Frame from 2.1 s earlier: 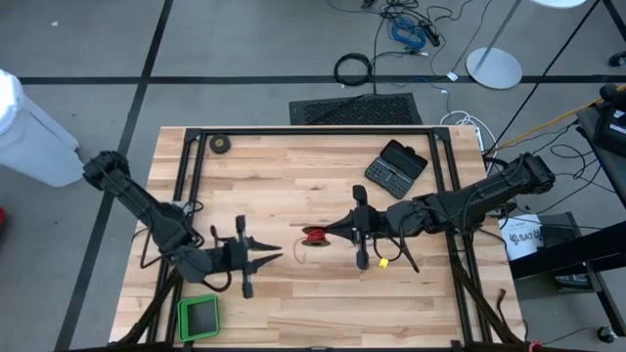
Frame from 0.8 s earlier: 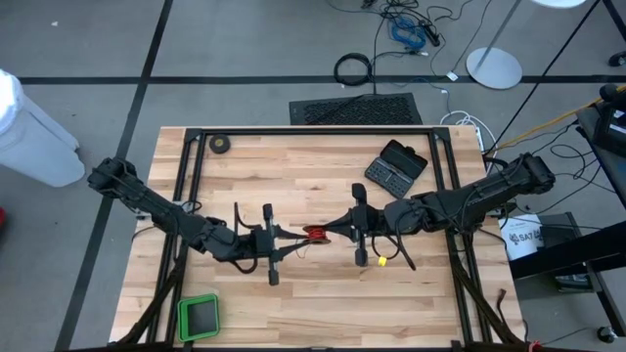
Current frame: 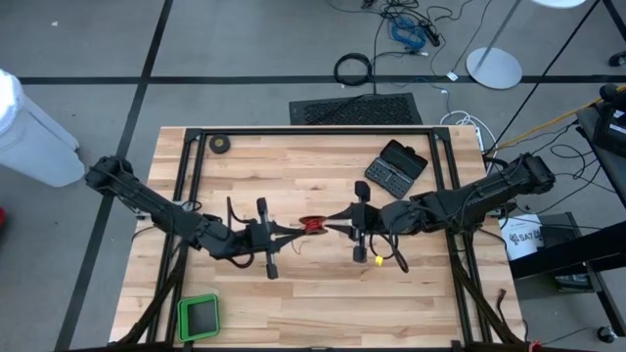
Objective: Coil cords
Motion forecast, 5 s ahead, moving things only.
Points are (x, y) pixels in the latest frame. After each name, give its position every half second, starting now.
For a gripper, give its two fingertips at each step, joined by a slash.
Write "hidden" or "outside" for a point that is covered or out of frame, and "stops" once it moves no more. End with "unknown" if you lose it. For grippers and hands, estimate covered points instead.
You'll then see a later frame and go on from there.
red wire spool: (313, 225) (306, 223) (304, 227) (304, 225) (304, 222) (304, 219) (305, 220) (305, 220) (304, 218) (303, 207) (306, 192)
robot's left gripper: (305, 232)/(305, 232) (298, 228)/(298, 228) (297, 231)/(297, 231) (288, 234)/(288, 246) (272, 241)/(275, 253) (280, 242)/(285, 252) (291, 243)/(295, 253) (292, 246)/(295, 253) (293, 237)/(293, 238) (310, 225)/(310, 225) (317, 220)/(317, 220)
robot's right gripper: (326, 225)/(326, 220) (315, 224)/(315, 215) (314, 222)/(314, 221) (314, 222)/(314, 222) (314, 214)/(314, 214) (314, 213)/(314, 213) (314, 214)/(314, 214) (315, 214)/(315, 214) (314, 214)/(314, 214) (315, 201)/(315, 201) (317, 192)/(317, 192)

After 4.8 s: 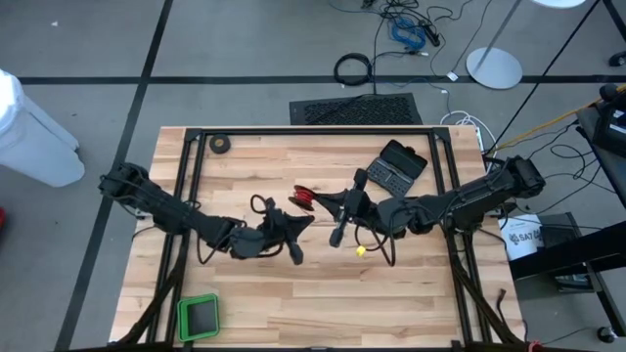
red wire spool: (303, 198) (307, 189) (308, 190) (308, 199) (306, 205) (305, 204) (304, 202) (306, 206) (307, 220) (306, 232) (306, 237)
robot's left gripper: (313, 217)/(313, 217) (319, 221)/(319, 221) (324, 231)/(324, 231) (325, 236)/(325, 236) (308, 234)/(308, 234) (311, 228)/(311, 228) (321, 226)/(321, 226) (321, 224)/(321, 224) (300, 230)/(300, 230) (287, 245)/(286, 246) (283, 251)/(283, 252)
robot's right gripper: (315, 196)/(315, 196) (318, 188)/(318, 188) (320, 183)/(320, 183) (317, 192)/(317, 192) (314, 199)/(314, 199) (312, 200)/(312, 200) (312, 196)/(312, 196) (312, 199)/(312, 199) (312, 213)/(312, 213) (310, 229)/(310, 229) (309, 229)/(309, 229)

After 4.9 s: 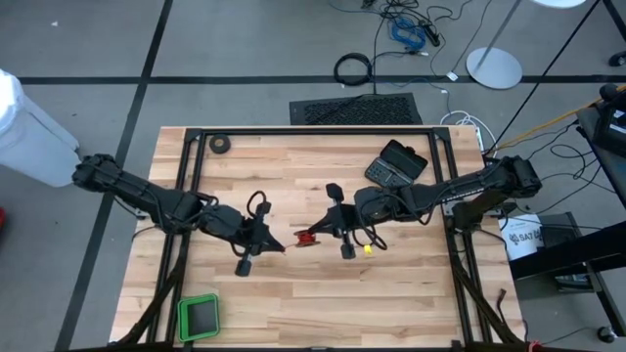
red wire spool: (306, 238) (305, 233) (304, 224) stops
robot's left gripper: (284, 249)/(283, 251) (282, 245)/(281, 247) (282, 231)/(281, 240) (281, 219)/(282, 228) (278, 215)/(280, 223) (273, 255)/(273, 256) (277, 230)/(277, 236) (282, 222)/(281, 233) (283, 208)/(282, 218) (285, 211)/(284, 221) (285, 214)/(284, 218)
robot's right gripper: (309, 229)/(309, 229) (308, 225)/(308, 225) (307, 216)/(307, 216) stops

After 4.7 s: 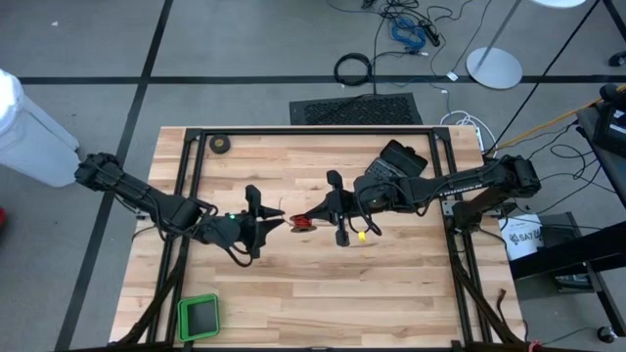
red wire spool: (302, 224) (301, 221) (300, 218) (299, 215) (299, 214) (299, 212) (299, 211) (299, 210) (296, 209) (298, 212) (302, 212)
robot's right gripper: (306, 214)/(306, 214) (305, 214)/(305, 214) (304, 213)/(304, 213) (302, 204)/(302, 204) (301, 203)/(301, 203) (301, 202)/(301, 202) (301, 202)/(301, 202) (301, 204)/(301, 203) (319, 205)/(319, 197) (320, 213)/(321, 207) (314, 221)/(315, 213)

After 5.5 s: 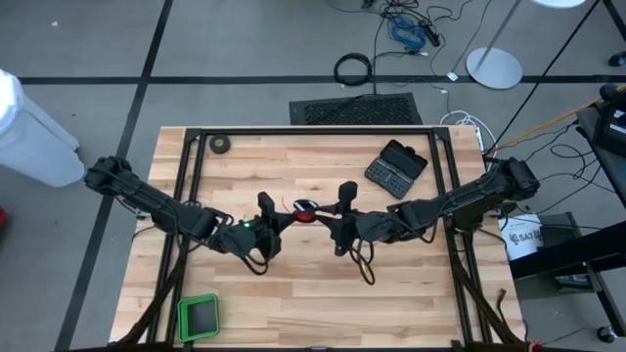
robot's left gripper: (296, 217)/(296, 217) (298, 219)/(298, 219) (277, 209)/(280, 217) (279, 232)/(280, 241) (285, 224)/(288, 232) (287, 215)/(291, 222) (301, 228)/(305, 237) (286, 244)/(290, 253) (291, 225)/(297, 233) stops
robot's right gripper: (315, 215)/(315, 208) (314, 214)/(314, 214) (321, 207)/(321, 207) (323, 204)/(323, 204) stops

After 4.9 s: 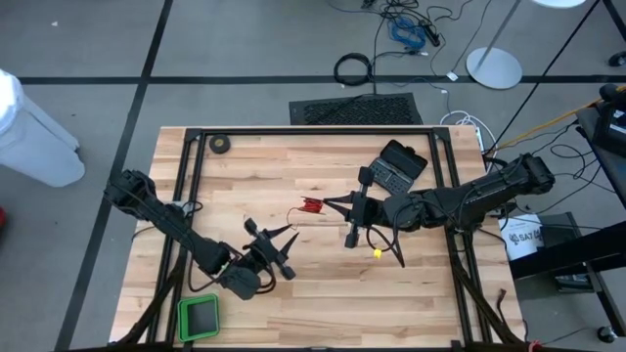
red wire spool: (312, 205) (309, 202) (306, 199) (305, 192) (306, 185) (307, 185) (306, 189) (303, 203) (304, 221) (306, 237) (304, 241)
robot's left gripper: (292, 225)/(299, 233) (293, 225)/(296, 228) (298, 213)/(298, 213) (312, 203)/(312, 203) (319, 203)/(319, 203) (324, 203)/(324, 203) (320, 211)/(320, 211) (297, 212)/(297, 212) (288, 232)/(288, 232) (288, 244)/(288, 244) (290, 243)/(290, 243)
robot's right gripper: (324, 200)/(324, 200) (324, 200)/(324, 200) (323, 198)/(323, 198) (316, 188)/(316, 188) (319, 182)/(319, 182) (320, 181)/(320, 181) (318, 186)/(318, 186) (314, 195)/(314, 195) (314, 215)/(314, 215) (314, 229)/(314, 229) (309, 236)/(309, 236)

